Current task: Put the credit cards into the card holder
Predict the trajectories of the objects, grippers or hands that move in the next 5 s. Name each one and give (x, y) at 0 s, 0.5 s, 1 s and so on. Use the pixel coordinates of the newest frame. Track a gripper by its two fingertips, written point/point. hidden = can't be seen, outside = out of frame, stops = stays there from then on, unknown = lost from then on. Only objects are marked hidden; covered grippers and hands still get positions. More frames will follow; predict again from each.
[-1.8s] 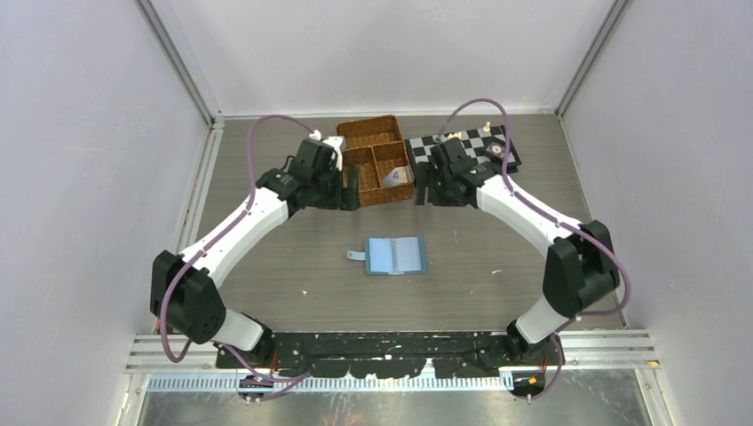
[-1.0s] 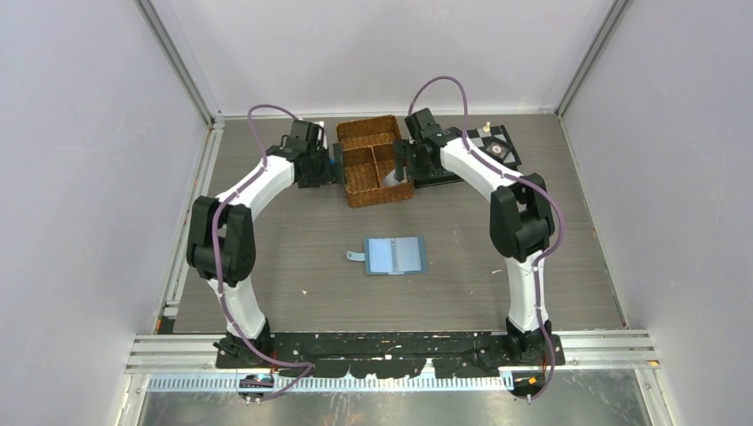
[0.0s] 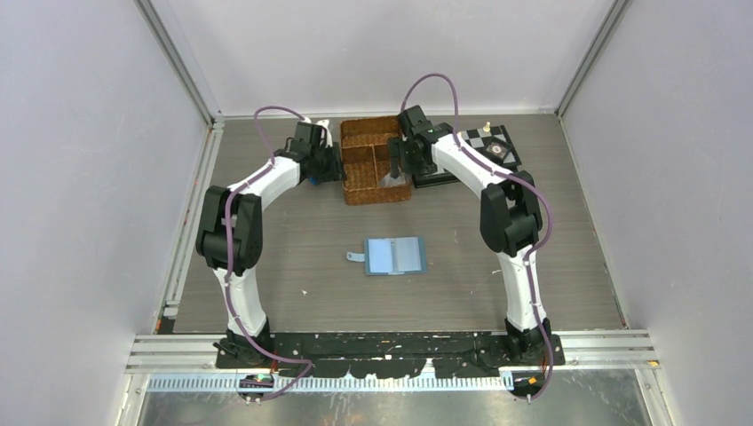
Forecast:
robot's left gripper: (336, 178)/(345, 177) (338, 178)/(345, 177) (336, 179)/(345, 178) (342, 166)/(357, 166) (392, 149)/(401, 158) (388, 170)/(396, 180) (383, 167)/(393, 179) (384, 168)/(391, 178) (384, 171)/(388, 176) stops
robot's right gripper: (397, 176)/(421, 173) (409, 174)/(419, 173) (409, 175)/(419, 174) (413, 176)/(428, 175) (441, 188)/(460, 190) (438, 196)/(456, 198) (437, 197)/(455, 199) (436, 198)/(454, 200) (437, 199)/(455, 201) (442, 198)/(460, 200) (446, 197)/(464, 200)

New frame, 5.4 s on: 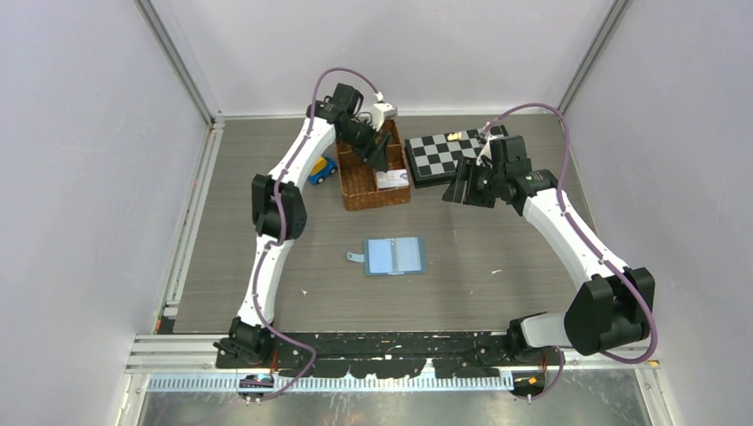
brown wicker basket: (373, 165) (373, 165) (370, 165) (368, 166) (365, 168) (364, 171) (359, 175) stops
white credit card: (392, 179) (392, 179) (390, 179) (388, 179) (387, 181) (387, 180) (390, 171) (391, 154) (407, 161) (413, 174) (409, 203)
blue and yellow toy car: (320, 169) (320, 169) (319, 169) (317, 170) (313, 173) (311, 175) (300, 183) (298, 185) hidden (295, 185) (295, 185)
robot's left gripper: (380, 161)/(388, 169) (380, 160)/(389, 169) (385, 166)/(395, 176) (383, 173)/(392, 182) (381, 178)/(386, 182) (383, 178)/(384, 179) (385, 170)/(386, 171) (385, 155)/(385, 155) (400, 166)/(400, 166) (406, 177)/(406, 177) (399, 189)/(406, 189)
robot's right gripper: (445, 197)/(464, 200) (444, 198)/(463, 201) (444, 199)/(462, 202) (443, 202)/(461, 205) (444, 203)/(462, 206) (446, 202)/(463, 206) (447, 198)/(464, 201) (434, 189)/(450, 195) (422, 174)/(430, 182) (419, 176)/(422, 180) (418, 182)/(418, 182)

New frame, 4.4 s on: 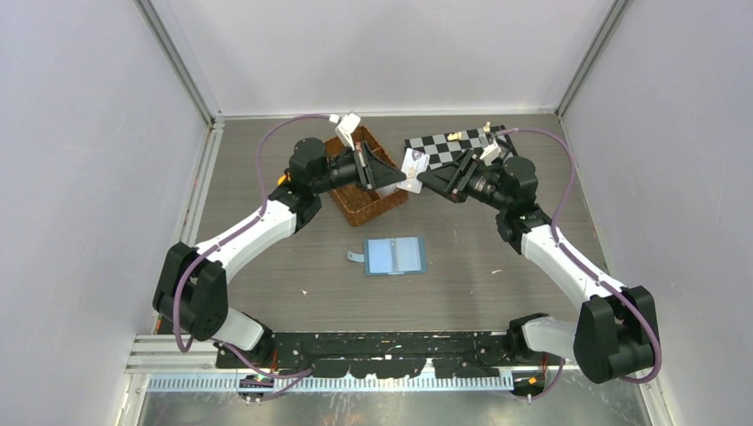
white credit card: (413, 171) (409, 200) (405, 231) (400, 247) (399, 250) (398, 253) stops
robot's left gripper: (405, 175)/(405, 175) (402, 185)/(407, 185) (363, 233)/(378, 233) (356, 250)/(372, 249) (357, 254)/(372, 254) (358, 258)/(370, 259) (362, 257)/(367, 258) stops
robot's right gripper: (419, 176)/(423, 181) (418, 179)/(418, 179) (409, 230)/(409, 230) (406, 253)/(406, 253) (404, 253)/(404, 253) (401, 252)/(401, 252) (400, 253)/(400, 253) (399, 252)/(399, 252) (397, 253)/(397, 253) (395, 252)/(398, 253) (397, 253)/(405, 254)

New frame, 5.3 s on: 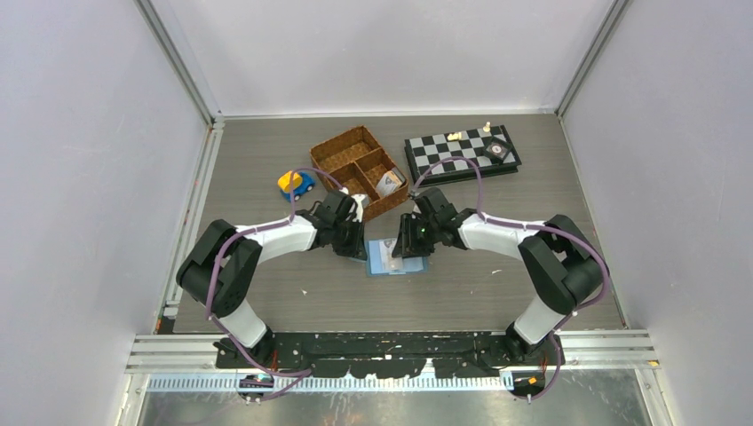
robot's left gripper: (366, 257)/(366, 257) (366, 257)/(366, 257) (365, 257)/(367, 257) (353, 233)/(372, 236) (333, 210)/(355, 205) (336, 202)/(358, 196) (337, 203)/(354, 199) stops
robot's right gripper: (393, 255)/(402, 255) (386, 256)/(393, 257) (384, 257)/(393, 257) (387, 217)/(410, 214) (393, 183)/(417, 178) (390, 181)/(413, 176) (388, 187)/(410, 180) (392, 182)/(414, 176) (394, 180)/(412, 175) (395, 178)/(411, 173) (398, 173)/(408, 170)

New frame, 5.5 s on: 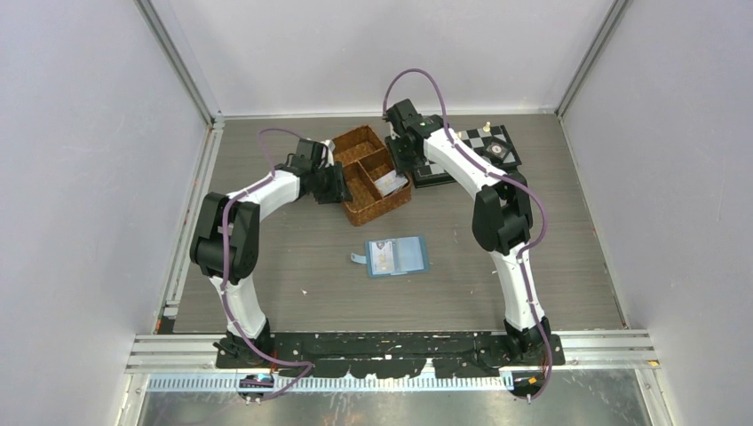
robot's left gripper: (341, 201)/(351, 198) (341, 201)/(351, 198) (339, 199)/(352, 197) (354, 153)/(368, 154) (352, 162)/(366, 162) (339, 175)/(355, 174) (335, 178)/(351, 177) (333, 183)/(349, 181) stops
robot's right gripper: (399, 174)/(407, 171) (402, 172)/(409, 170) (406, 176)/(412, 174) (403, 167)/(413, 165) (397, 169)/(407, 168) (397, 181)/(403, 180) (396, 181)/(402, 180) (386, 182)/(392, 181) (372, 186)/(377, 185) stops

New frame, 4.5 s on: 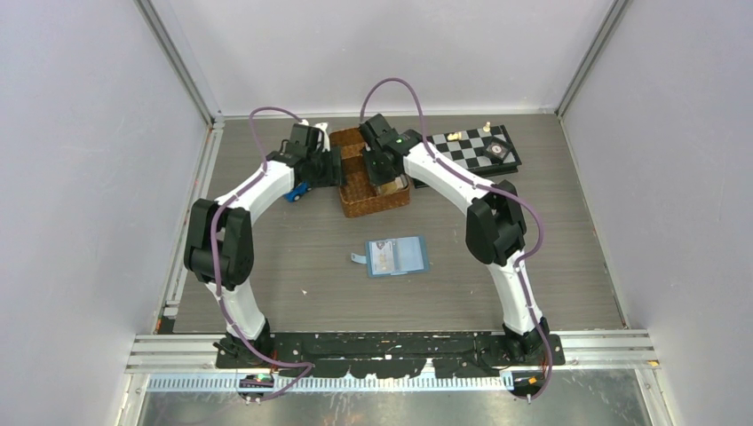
robot's right gripper: (373, 185)/(376, 184) (377, 184)/(377, 183) (376, 183)/(376, 183) (377, 183)/(377, 183) (377, 171)/(377, 171) (389, 166)/(394, 165) (386, 180)/(395, 178) (386, 182)/(394, 180) (387, 183)/(393, 181) (375, 185)/(381, 184) (367, 184)/(372, 184)

